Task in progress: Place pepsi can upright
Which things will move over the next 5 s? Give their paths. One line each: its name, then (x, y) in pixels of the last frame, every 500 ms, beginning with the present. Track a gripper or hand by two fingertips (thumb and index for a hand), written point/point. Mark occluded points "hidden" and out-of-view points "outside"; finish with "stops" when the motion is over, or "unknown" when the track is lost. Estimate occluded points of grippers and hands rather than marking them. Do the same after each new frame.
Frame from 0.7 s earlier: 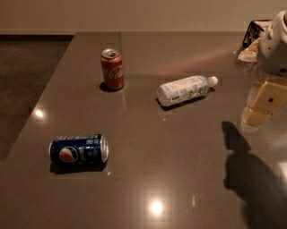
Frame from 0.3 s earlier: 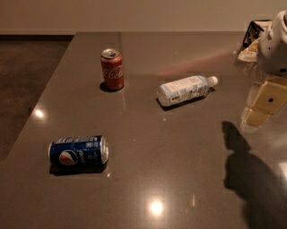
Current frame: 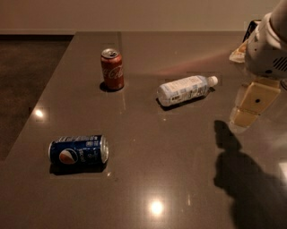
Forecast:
blue pepsi can: (78, 151) (78, 150) (78, 150) (78, 151) (79, 150) (79, 150) (79, 150) (79, 150) (80, 150) (81, 146) (82, 140)
robot gripper: (237, 130)/(231, 59) (213, 131)/(210, 63) (191, 136)/(191, 67) (171, 142)/(171, 72) (144, 152)/(146, 82) (114, 165)/(118, 94) (85, 179)/(92, 106) (61, 189)/(70, 116) (62, 180)/(70, 127) (68, 167)/(73, 135) (68, 158)/(73, 127)

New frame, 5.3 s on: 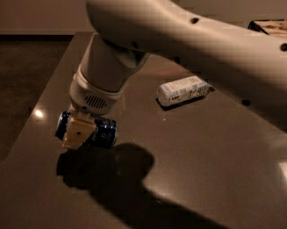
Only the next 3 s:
blue pepsi can: (87, 130) (90, 125) (93, 124) (97, 125) (100, 128) (102, 131) (104, 132)
robot gripper: (70, 147)/(75, 114) (69, 138)/(77, 106) (72, 135)/(81, 104) (77, 134)/(85, 104) (82, 135)/(90, 107) (84, 138)/(92, 110) (87, 139)/(95, 112)
passerby's hand: outside outside outside outside (74, 26)/(71, 32) (148, 20)/(145, 25) outside

